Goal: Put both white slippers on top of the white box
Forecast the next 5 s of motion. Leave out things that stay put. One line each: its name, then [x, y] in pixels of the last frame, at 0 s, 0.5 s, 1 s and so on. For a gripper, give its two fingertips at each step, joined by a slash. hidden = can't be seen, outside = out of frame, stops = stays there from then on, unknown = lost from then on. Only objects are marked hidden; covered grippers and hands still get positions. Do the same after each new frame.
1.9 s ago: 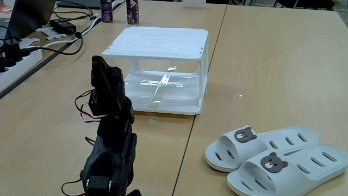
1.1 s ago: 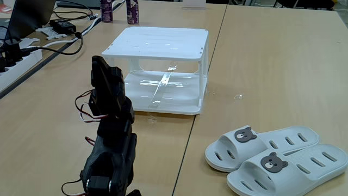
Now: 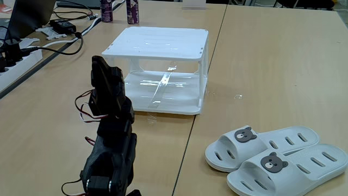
white slipper with bear face: [262, 148] [262, 148] [262, 148] [262, 148] [262, 148] [262, 148] [263, 147] [266, 145] [272, 143] [276, 142] [277, 142]
gripper: [97, 61]/[97, 61] [97, 61]/[97, 61] [102, 47]/[102, 47] [137, 68]/[137, 68] [187, 121]/[187, 121] [227, 148]/[227, 148] [240, 129]/[238, 137] [248, 125]/[247, 132] [256, 125]/[255, 132] [269, 130]/[267, 137] [270, 120]/[268, 127]

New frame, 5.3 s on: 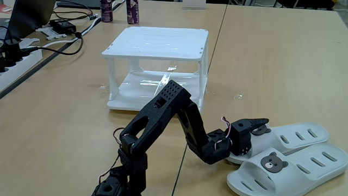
white slipper with bear face: [277, 142] [274, 122] [260, 47] [198, 9] [130, 9] [117, 16] [129, 25] [129, 33] [130, 36] stops
gripper: [270, 121]/[269, 123] [278, 109]/[278, 109] [257, 22]/[256, 22] outside outside outside [136, 5]/[136, 6] [136, 10]/[136, 14] [137, 21]/[135, 31] [136, 16]/[133, 28] [135, 16]/[133, 29]

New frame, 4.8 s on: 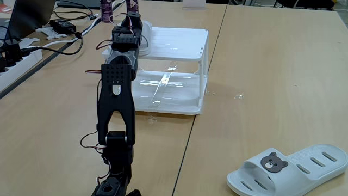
white slipper with bear face: [288, 170] [288, 170] [288, 170] [288, 170] [288, 170] [288, 170] [288, 170] [288, 170] [289, 170] [294, 170] [310, 85]
gripper: [135, 18]/[133, 30] [134, 23]/[131, 36] outside [135, 8]/[135, 8] [174, 89]/[174, 89] [229, 142]/[229, 142] [248, 166]/[248, 166] [261, 157]/[257, 166] [285, 150]/[283, 159] [290, 155]/[289, 155] [318, 61]/[318, 62]

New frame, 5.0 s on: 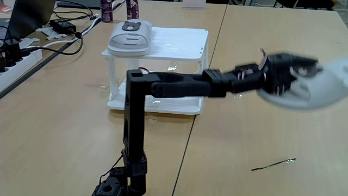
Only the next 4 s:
white slipper with bear face: [310, 85] [271, 17] [185, 12] [174, 16] [170, 22] [171, 29] [173, 37] stops
gripper: [318, 61]/[318, 62] outside outside outside [172, 2]/[172, 2] [174, 5]/[173, 9] [176, 24]/[173, 34] [171, 23]/[168, 37] outside

